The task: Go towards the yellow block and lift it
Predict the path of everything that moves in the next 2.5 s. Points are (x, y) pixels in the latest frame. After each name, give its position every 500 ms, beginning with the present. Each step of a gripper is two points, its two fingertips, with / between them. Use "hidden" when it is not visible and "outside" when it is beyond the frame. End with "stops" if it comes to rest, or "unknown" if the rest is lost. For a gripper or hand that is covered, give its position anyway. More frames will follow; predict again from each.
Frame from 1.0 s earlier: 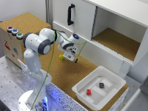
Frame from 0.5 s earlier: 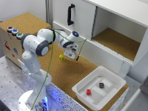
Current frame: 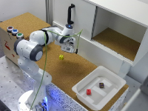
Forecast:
gripper: (65, 49)/(64, 49) (68, 48)/(60, 48) (64, 51)/(56, 50) (63, 53)/(55, 52) (66, 54)/(59, 52) (67, 54)/(59, 53)

